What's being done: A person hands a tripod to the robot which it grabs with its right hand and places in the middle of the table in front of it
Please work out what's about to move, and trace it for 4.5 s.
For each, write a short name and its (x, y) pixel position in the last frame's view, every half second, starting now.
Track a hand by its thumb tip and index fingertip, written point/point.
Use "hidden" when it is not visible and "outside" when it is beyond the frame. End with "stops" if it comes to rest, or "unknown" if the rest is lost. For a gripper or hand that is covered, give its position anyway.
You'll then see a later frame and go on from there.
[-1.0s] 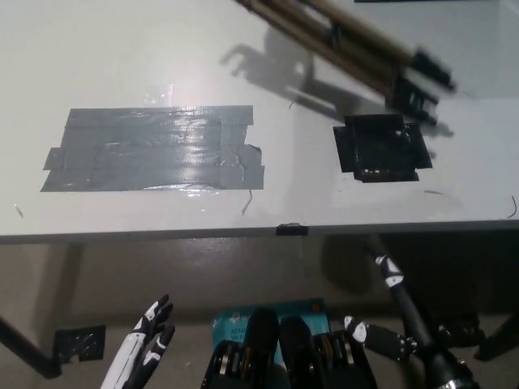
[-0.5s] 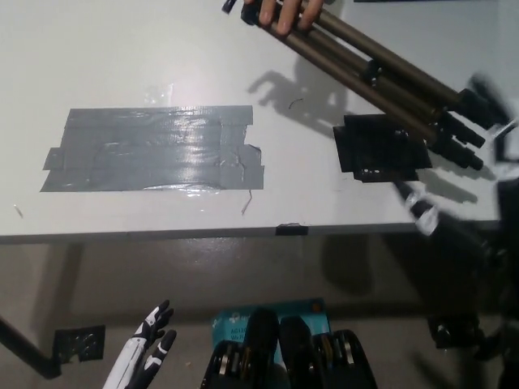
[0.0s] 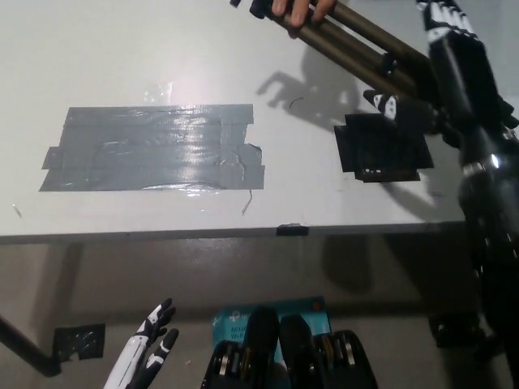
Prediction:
bronze and black folded tripod: (367, 53) (359, 56) (357, 47) (357, 51) (345, 74) (351, 107) (362, 135) (365, 122) (366, 126) (361, 127)
left robot hand: (176, 330)/(170, 299) (178, 327)/(174, 294) (182, 327)/(176, 293) (184, 323)/(178, 289) (187, 318)/(182, 284) (189, 318)/(183, 283) (191, 316)/(184, 281) (193, 313)/(185, 276) stops
right robot hand: (365, 94)/(420, 0) (346, 118)/(360, 14) (362, 81)/(375, 31) (354, 79)/(373, 7) (347, 98)/(350, 27) (348, 134)/(340, 70) (357, 154)/(344, 86) (366, 109)/(357, 19) (377, 59)/(409, 1) (343, 259)/(368, 156)
human hand: (293, 36)/(315, 20) (287, 39)/(315, 23) (289, 51)/(319, 31) (291, 49)/(318, 32) outside outside outside outside outside outside

